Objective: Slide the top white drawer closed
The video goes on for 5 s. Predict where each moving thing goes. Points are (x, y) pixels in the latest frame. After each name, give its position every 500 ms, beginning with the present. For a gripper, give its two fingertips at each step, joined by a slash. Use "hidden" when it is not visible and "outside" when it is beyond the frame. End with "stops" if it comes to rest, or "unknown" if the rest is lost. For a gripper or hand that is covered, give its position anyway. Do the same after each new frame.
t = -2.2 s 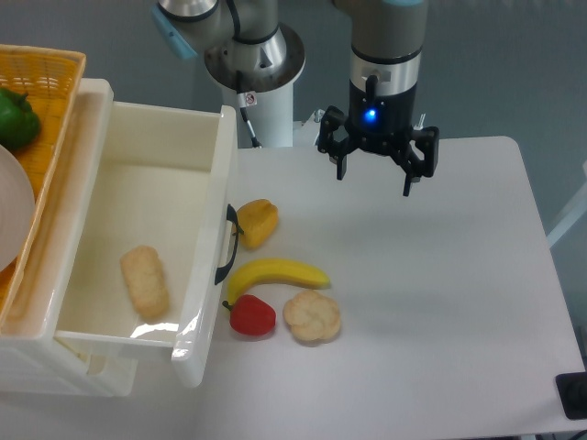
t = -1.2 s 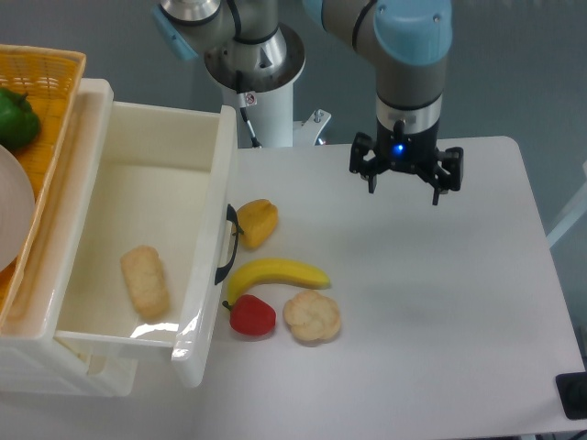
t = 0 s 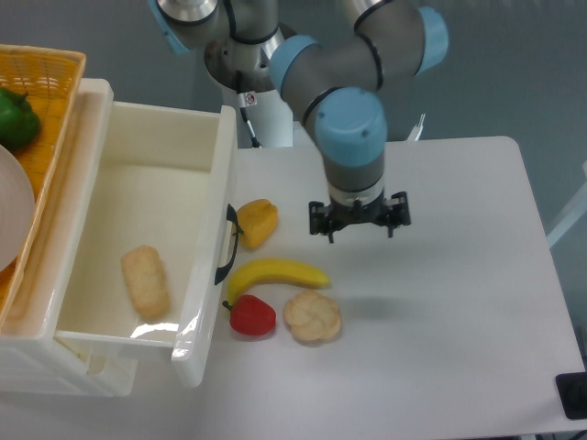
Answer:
top white drawer: (147, 236) (147, 236) (147, 236) (147, 236) (147, 236) (147, 236) (144, 236) (137, 235) (129, 234) (121, 232) (111, 231)
oblong bread roll: (146, 281) (146, 281) (146, 281) (146, 281) (146, 281) (146, 281) (143, 281) (137, 281) (129, 280) (121, 279) (112, 278)
gripper: (387, 231)/(333, 237) (351, 251)/(298, 254) (335, 261)/(283, 263) (324, 264)/(273, 265) (316, 264)/(265, 264) (309, 265)/(258, 264) (300, 266)/(248, 264) (297, 265)/(245, 262) (289, 264)/(237, 261) (280, 260)/(227, 255) (272, 259)/(218, 254)

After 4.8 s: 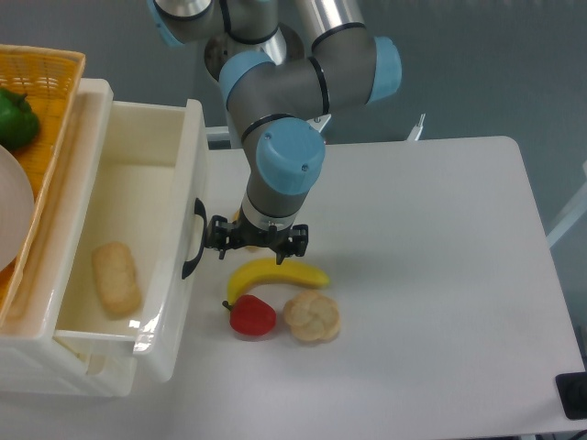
top white drawer: (116, 232) (106, 230) (95, 229) (85, 227) (75, 226) (62, 225) (52, 224) (48, 224) stops
oblong bread roll: (116, 279) (107, 278) (96, 277) (86, 276) (79, 275) hidden hidden hidden hidden hidden hidden
gripper: (275, 259)/(222, 254) (266, 259)/(213, 255) (257, 260)/(203, 255) (248, 260)/(194, 254) (240, 261)/(186, 253) (226, 262)/(172, 252) (216, 262)/(162, 250) (212, 262)/(158, 250) (210, 262)/(155, 250) (269, 265)/(214, 254) (335, 254)/(281, 235)

